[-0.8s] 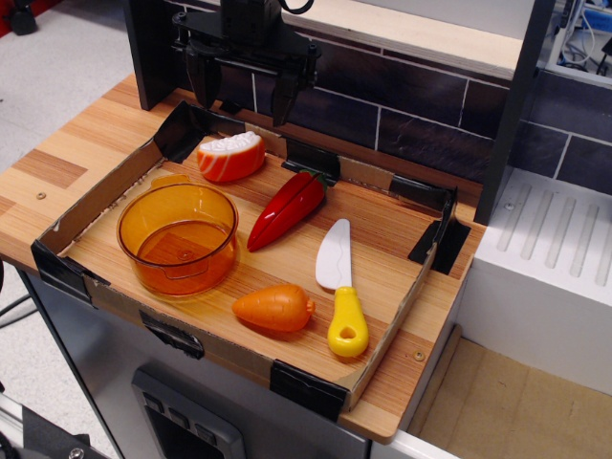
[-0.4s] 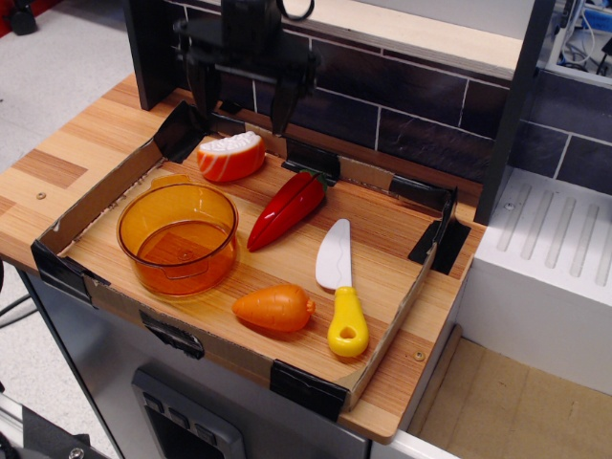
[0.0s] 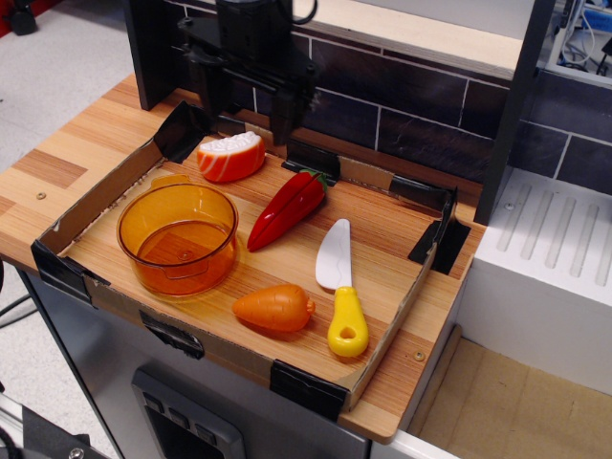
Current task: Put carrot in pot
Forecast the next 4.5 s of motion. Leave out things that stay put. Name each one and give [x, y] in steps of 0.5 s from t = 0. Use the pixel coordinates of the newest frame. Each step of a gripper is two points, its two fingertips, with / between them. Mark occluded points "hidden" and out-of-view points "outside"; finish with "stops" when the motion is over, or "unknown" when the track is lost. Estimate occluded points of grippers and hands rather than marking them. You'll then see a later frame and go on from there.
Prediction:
orange toy carrot: [274, 308] [274, 308] [274, 308] [274, 308] [274, 309] [273, 302] [273, 220] [178, 178] [166, 199] [184, 229]
black robot gripper: [213, 117]/[280, 144] [267, 170]/[284, 222] [302, 218]/[284, 285] [306, 257]/[280, 324] [301, 282]/[276, 344] [293, 293]/[276, 343] [289, 208]/[280, 254] [195, 165]/[189, 206] [180, 181]/[171, 220] [187, 186]/[176, 235]

